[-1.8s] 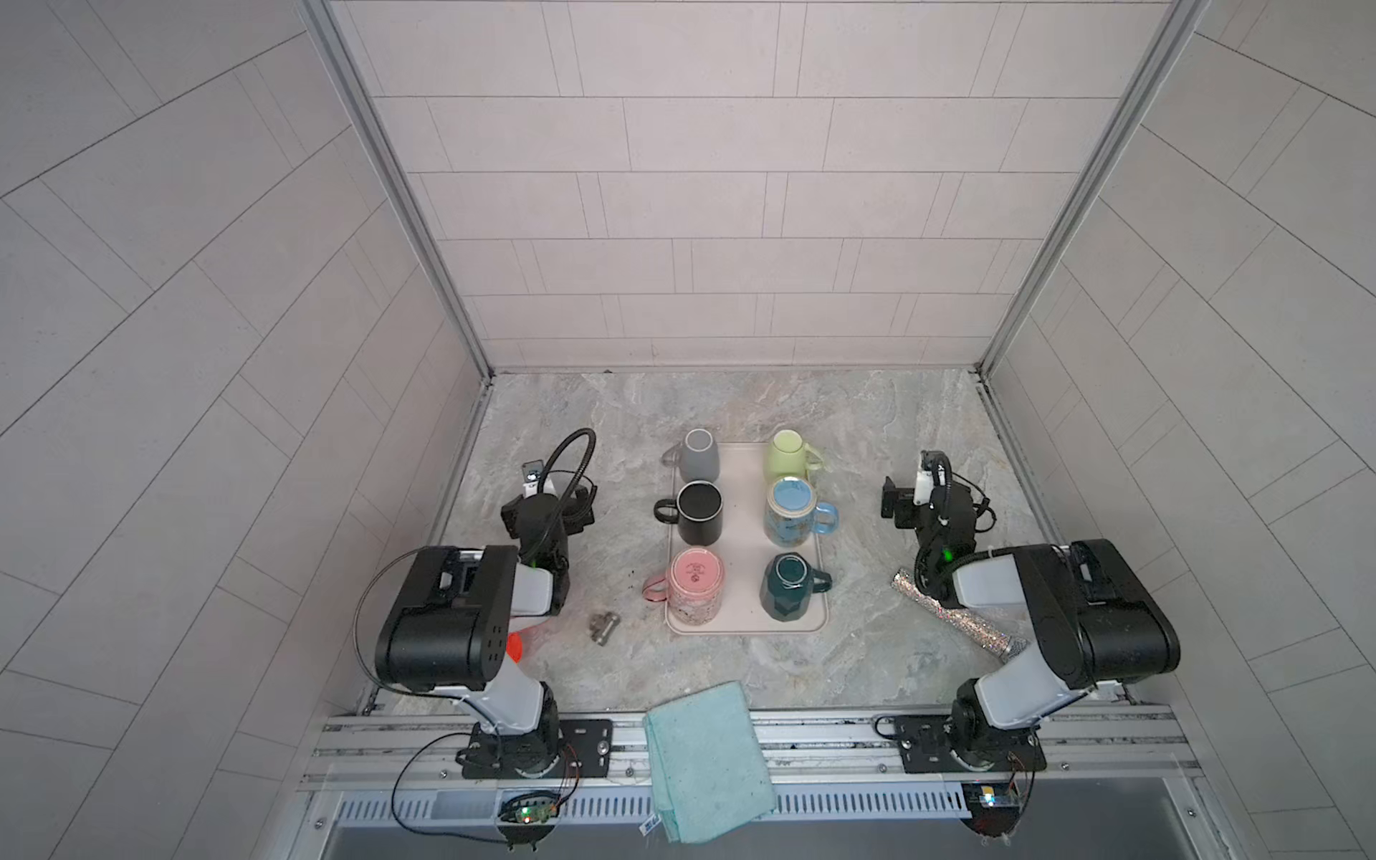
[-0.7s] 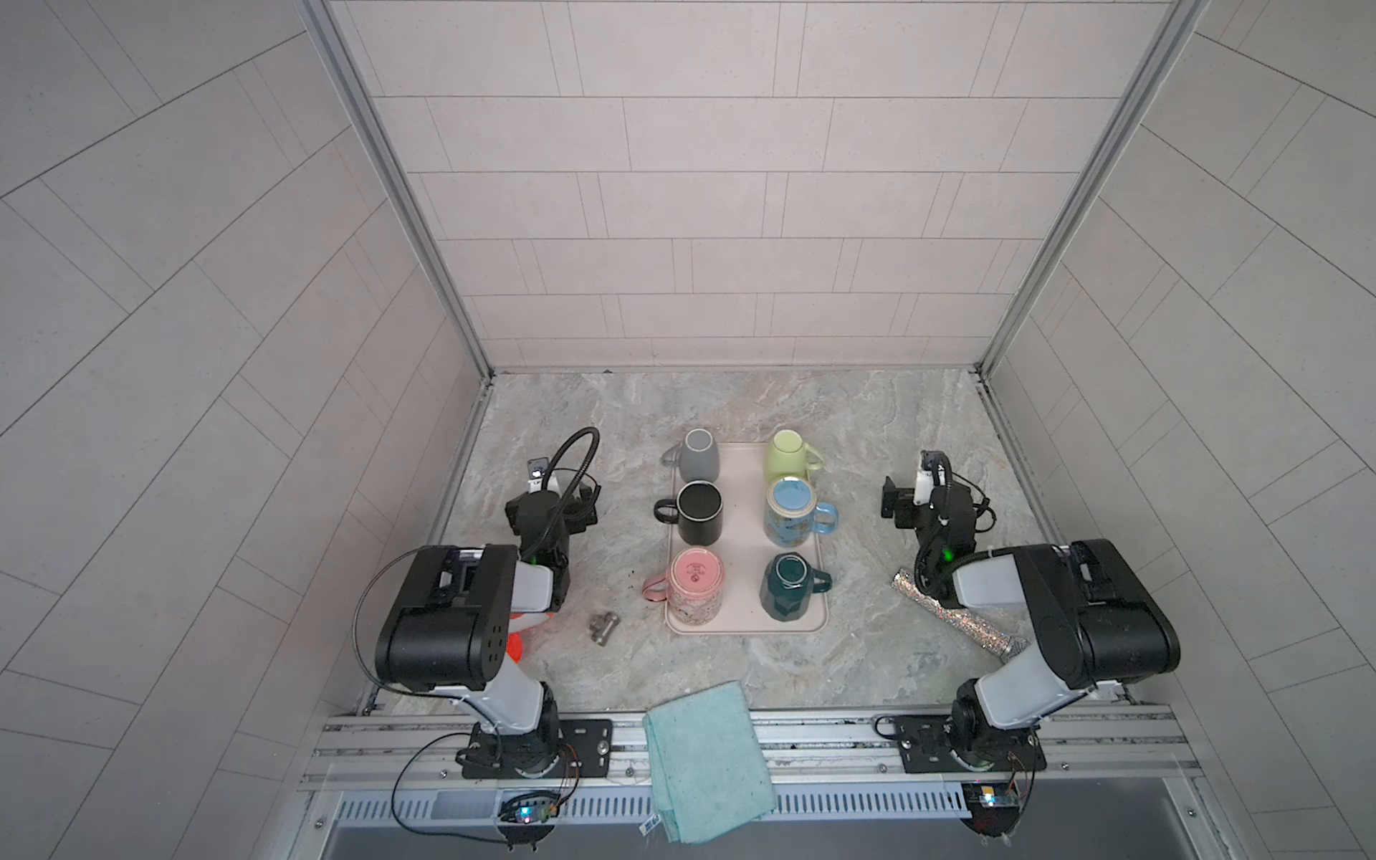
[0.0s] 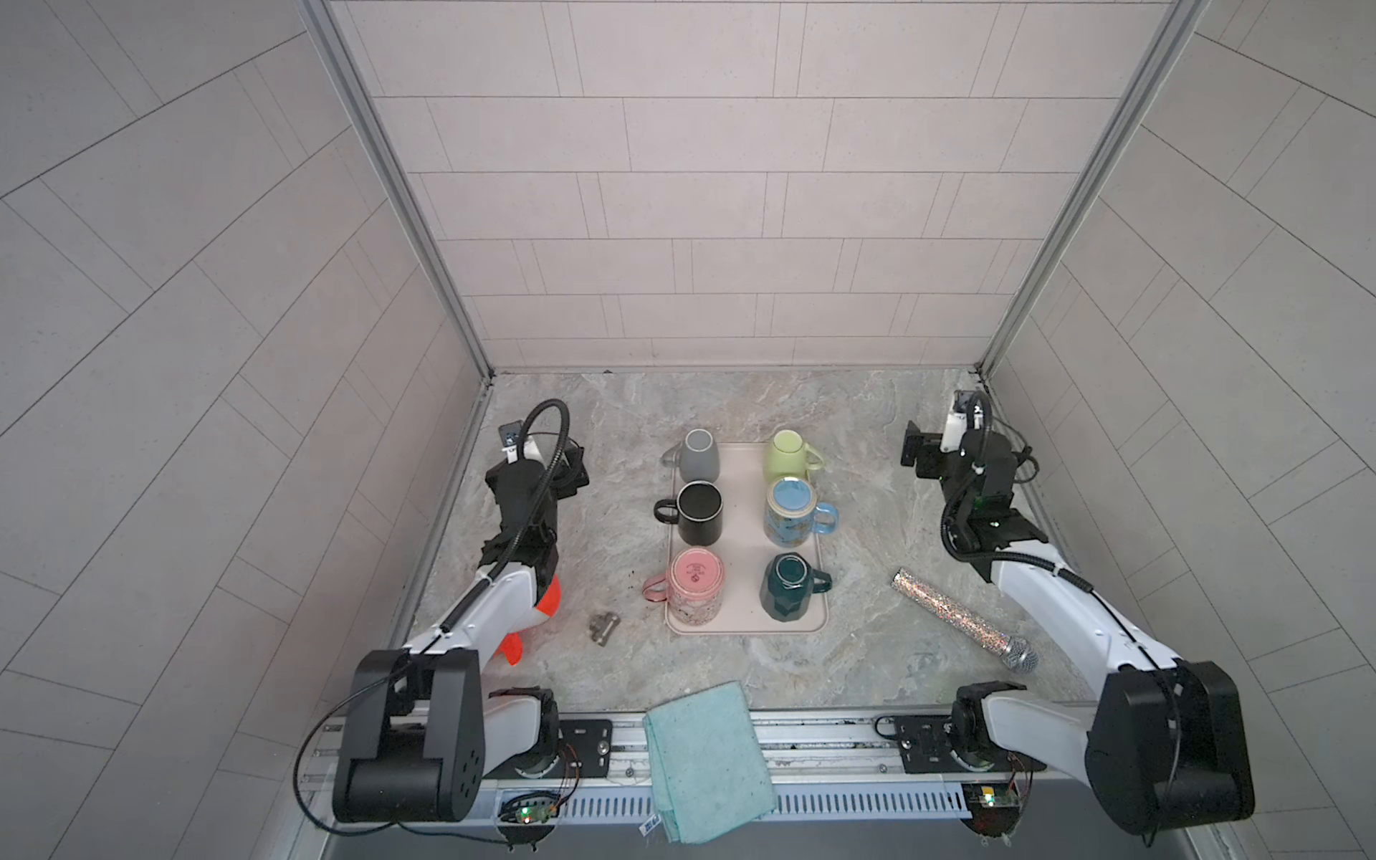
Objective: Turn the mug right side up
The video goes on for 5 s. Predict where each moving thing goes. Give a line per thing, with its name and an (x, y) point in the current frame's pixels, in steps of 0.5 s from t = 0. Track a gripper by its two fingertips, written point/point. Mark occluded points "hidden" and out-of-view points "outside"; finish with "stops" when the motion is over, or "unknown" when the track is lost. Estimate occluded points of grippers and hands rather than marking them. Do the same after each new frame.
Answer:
left gripper: (531, 441)/(578, 443) (576, 413)/(600, 417) (587, 430)/(617, 439) (585, 432)/(617, 443) stops
right gripper: (909, 424)/(946, 424) (890, 439)/(907, 417) (845, 445)/(873, 456) (821, 439)/(841, 462) (815, 437)/(831, 463) (809, 436)/(822, 464) (804, 434)/(815, 464) (805, 436)/(811, 459) (805, 435)/(807, 451) (801, 432)/(804, 442) (798, 423)/(802, 430)

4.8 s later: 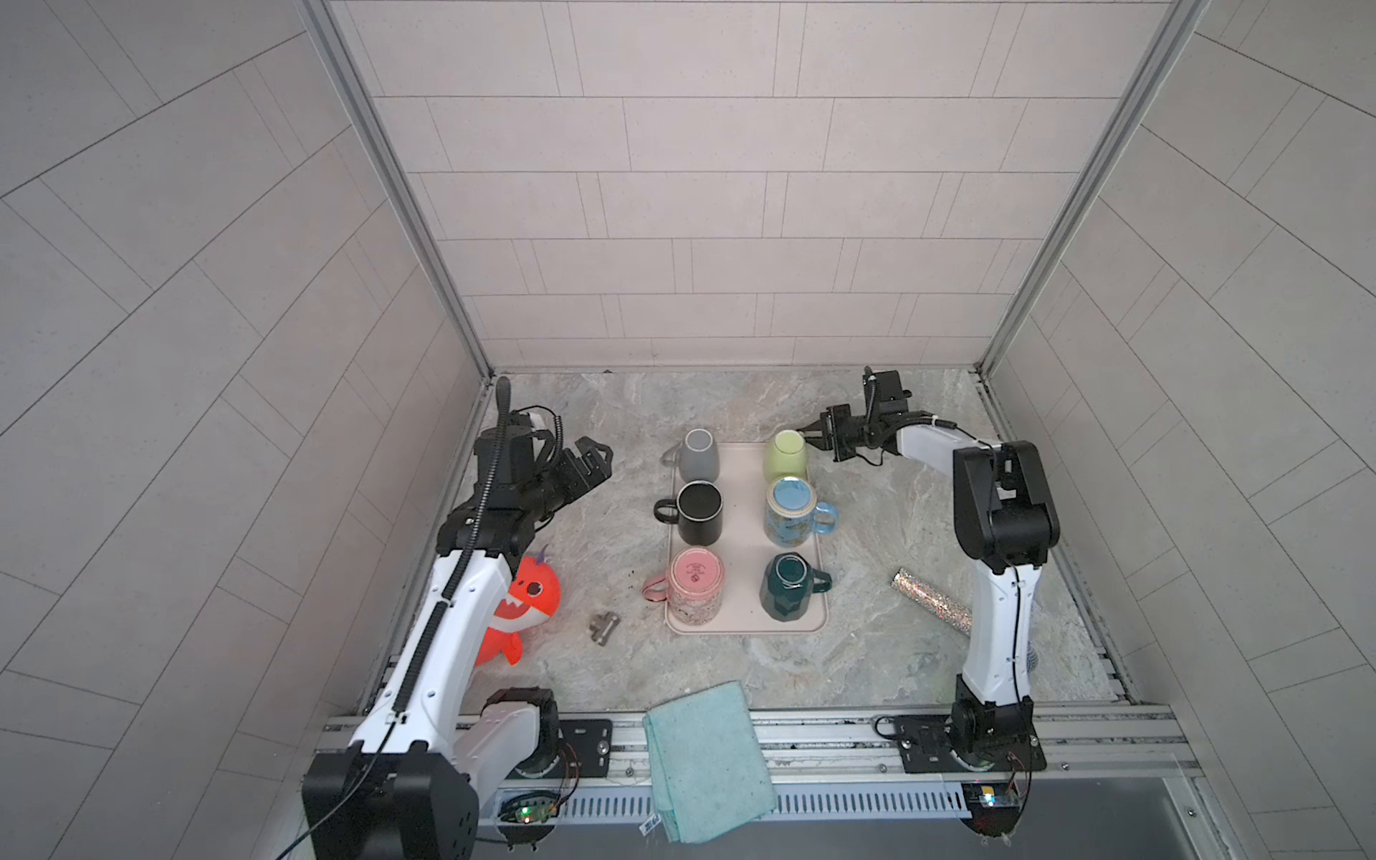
light green mug: (787, 454) (801, 445) (811, 431) (800, 422) (769, 435) (755, 445) (753, 447) stops
left gripper: (583, 436)/(613, 449) (584, 438)/(613, 451) (586, 429)/(615, 442) (596, 398)/(627, 413) (632, 385)/(664, 401) (701, 404)/(729, 424) (716, 417)/(740, 434) (720, 424)/(740, 439) (723, 430)/(737, 441) stops
right gripper: (798, 430)/(802, 436) (799, 413)/(803, 420) (797, 397)/(802, 403) (775, 401)/(782, 407) (741, 437)/(747, 441) (731, 458)/(735, 462) (725, 464)/(731, 469) (720, 467)/(727, 471) stops

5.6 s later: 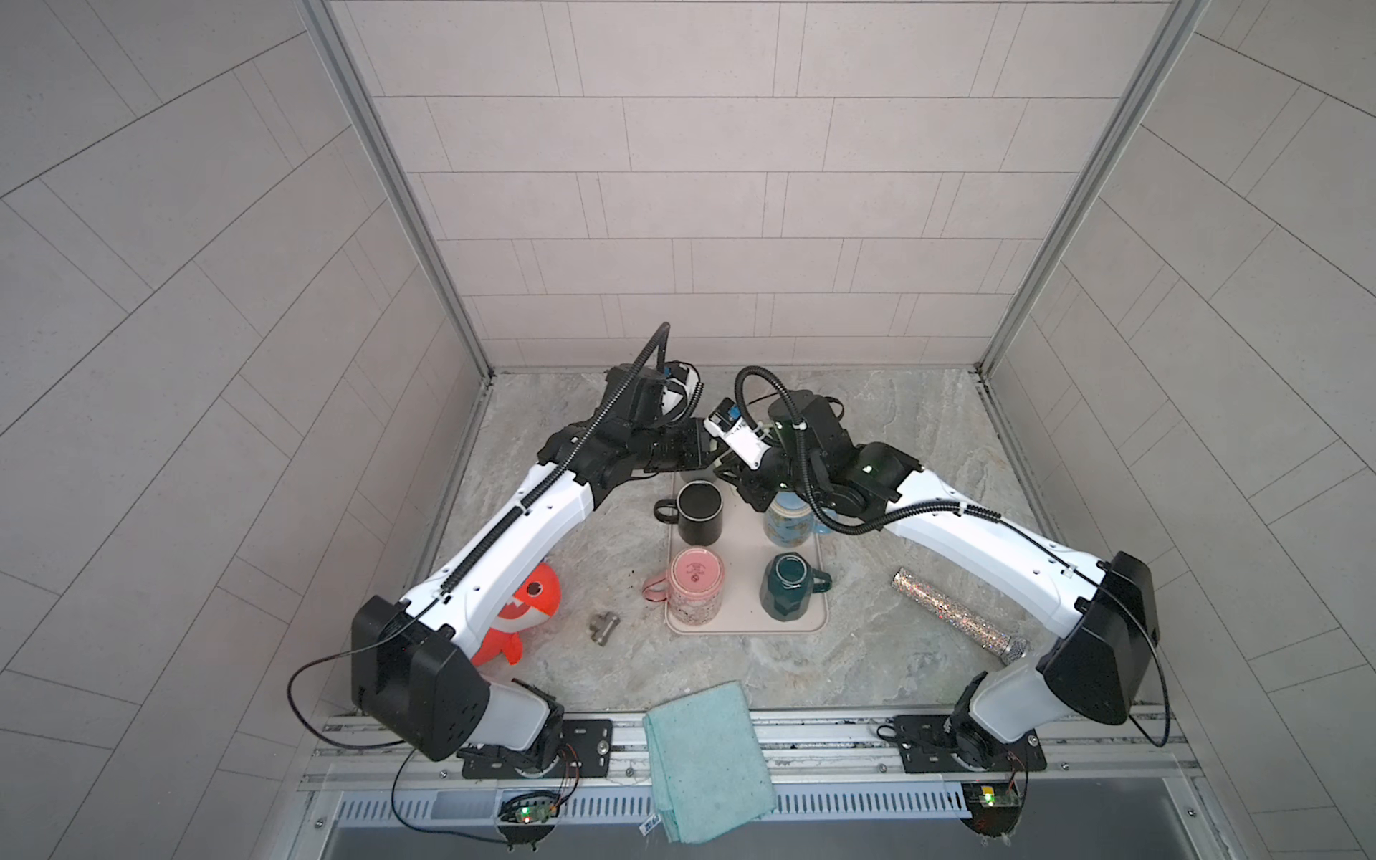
light green mug: (746, 454) (746, 459) (714, 443) (660, 408) (626, 403) stops
left gripper: (727, 439)/(731, 443) (728, 441)/(733, 446) (700, 425)/(705, 431) (647, 399)/(652, 405) (619, 403)/(626, 407) (614, 407)/(621, 409) (614, 409)/(620, 412) (615, 411)/(621, 413) (614, 409)/(621, 412) (606, 405)/(632, 409) (594, 406)/(640, 414)
right gripper: (712, 473)/(727, 460) (720, 471)/(737, 452) (738, 466)/(757, 446) (763, 473)/(783, 454) (779, 477)/(801, 458) (785, 477)/(807, 457) stops

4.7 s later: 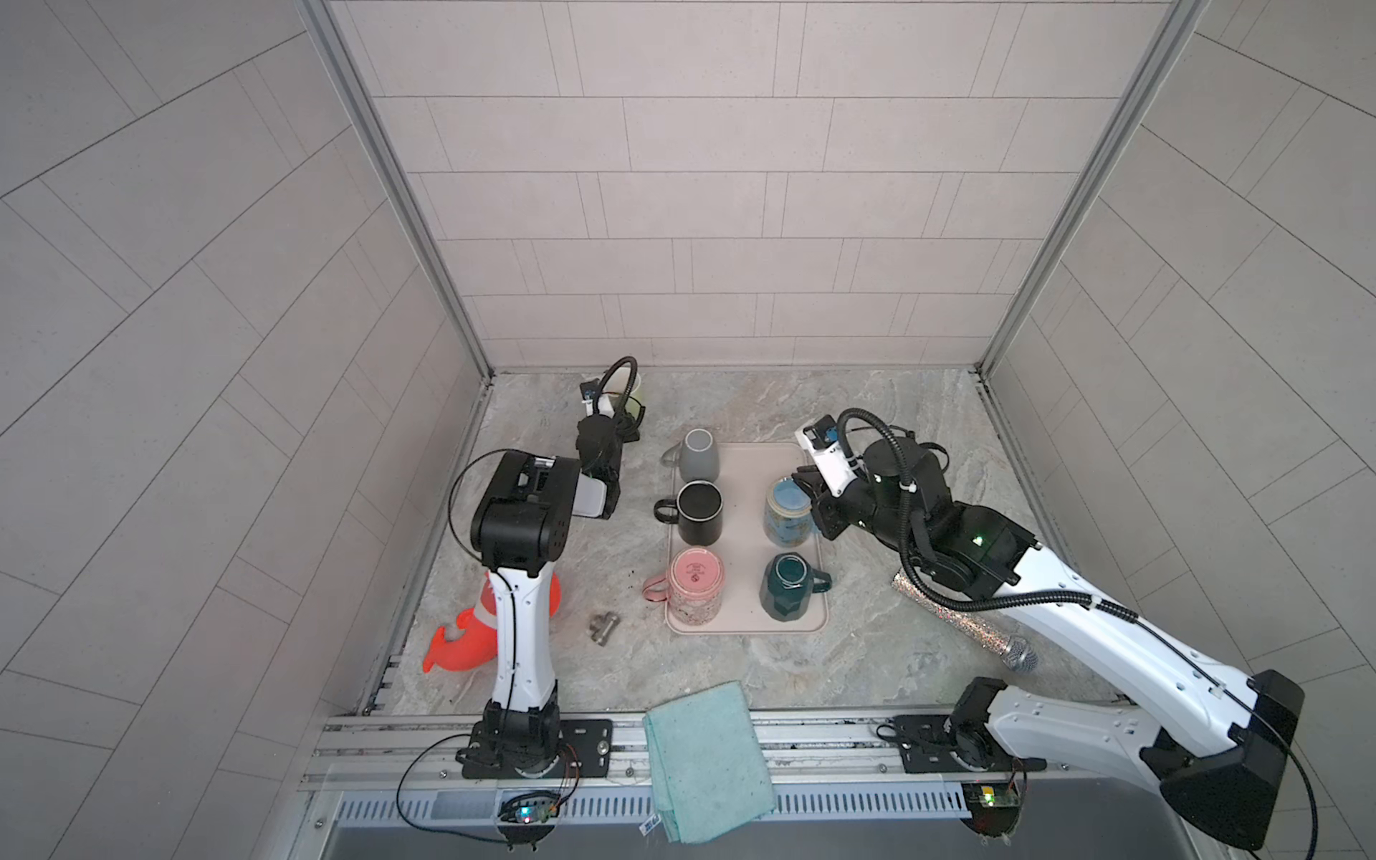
left gripper: (602, 402)/(639, 408) (588, 405)/(635, 415) (566, 401)/(613, 413) (542, 338)/(581, 341) (595, 363)/(618, 378) (641, 413)/(640, 446) (653, 423)/(645, 462) (663, 425)/(657, 462) (674, 433)/(669, 466) stops

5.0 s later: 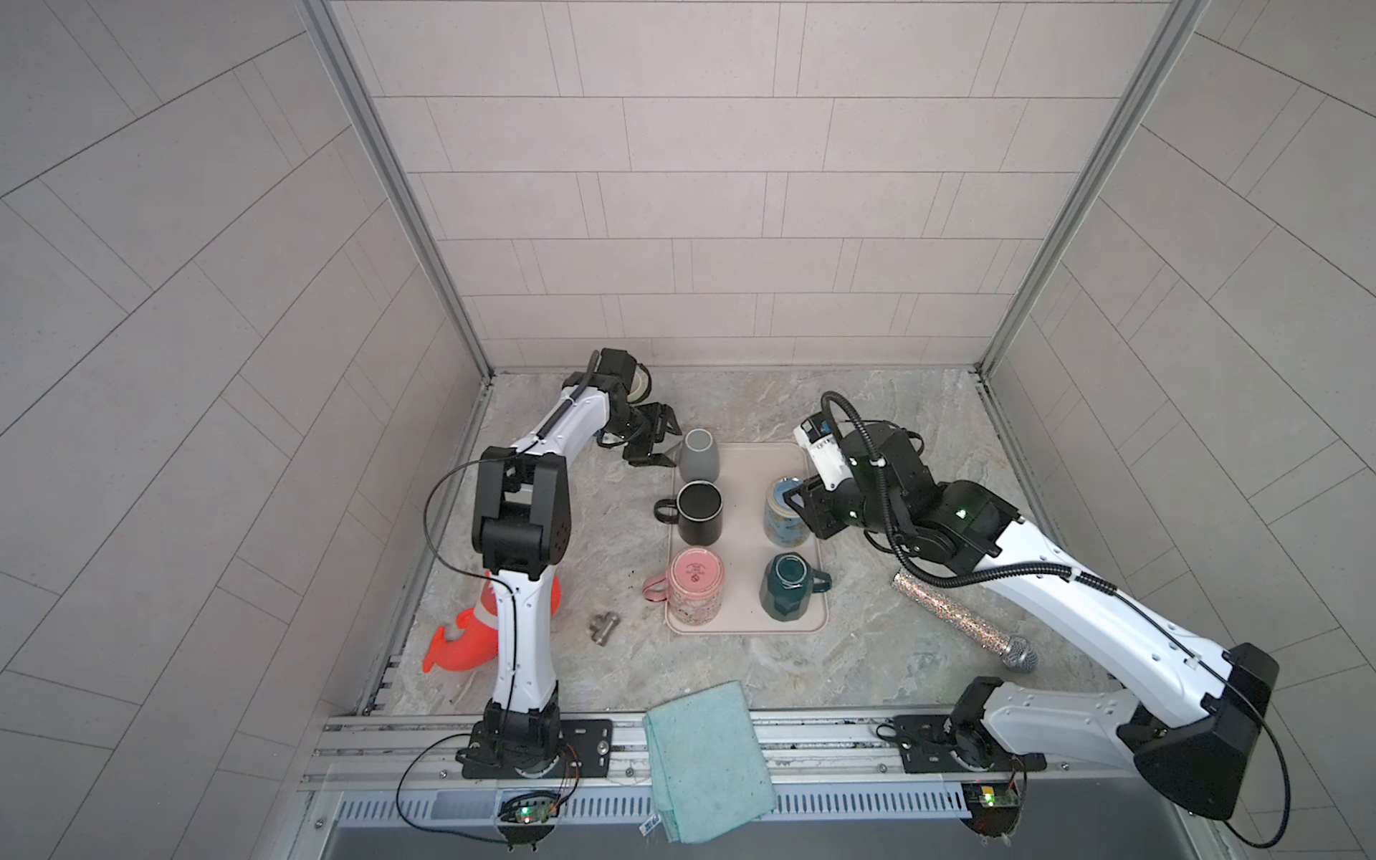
left gripper: (682, 432)/(677, 464) (683, 437)/(679, 468) (686, 444)/(682, 470) (688, 450)/(685, 471) (690, 449)/(688, 469) (690, 441)/(688, 460) (690, 441)/(688, 460) (692, 444)/(690, 459) (694, 445)/(691, 455) (698, 433)/(695, 442) (706, 409)/(701, 416)

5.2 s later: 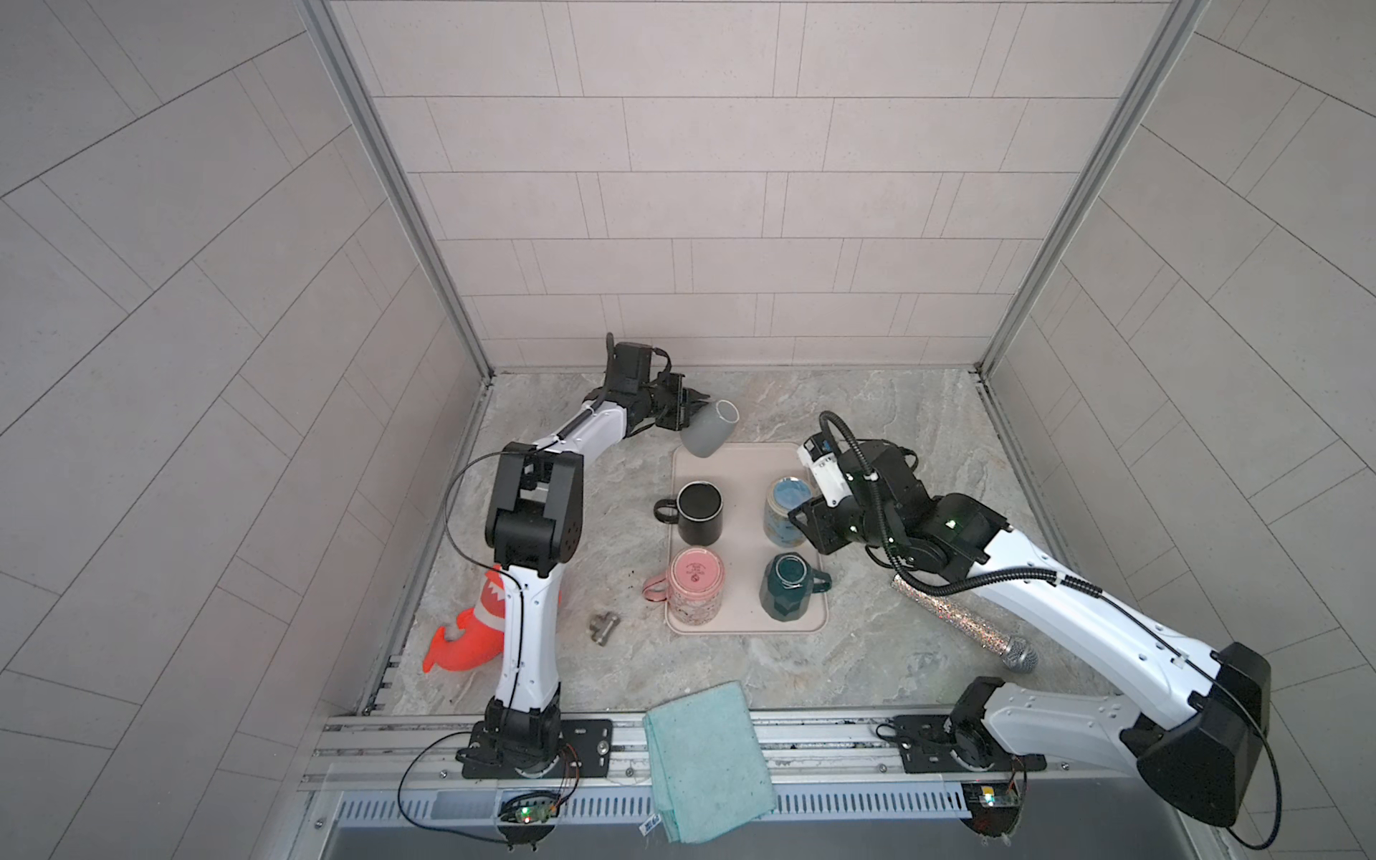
gray mug: (709, 426) (701, 404) (700, 436) (714, 433) (724, 438) (729, 442) (731, 445) (731, 445) (732, 448) (747, 463) (776, 417)
left gripper: (709, 396)/(705, 402) (717, 368)/(712, 377) (726, 405)/(721, 414) (744, 424)/(740, 430) (752, 431)/(748, 437) (757, 436)/(753, 442) (759, 439)/(755, 445) (759, 438)/(755, 445) (752, 426)/(761, 443) (743, 393)/(757, 407) (699, 384)/(719, 395)
right gripper: (787, 514)/(808, 494) (798, 481)/(819, 462) (795, 441)/(815, 429) (762, 421)/(784, 411) (743, 420)/(766, 409) (733, 424)/(755, 412) (733, 434)/(750, 422) (737, 436)/(744, 430) (738, 437)/(742, 432) (745, 440)/(751, 434) (779, 394)/(785, 388)

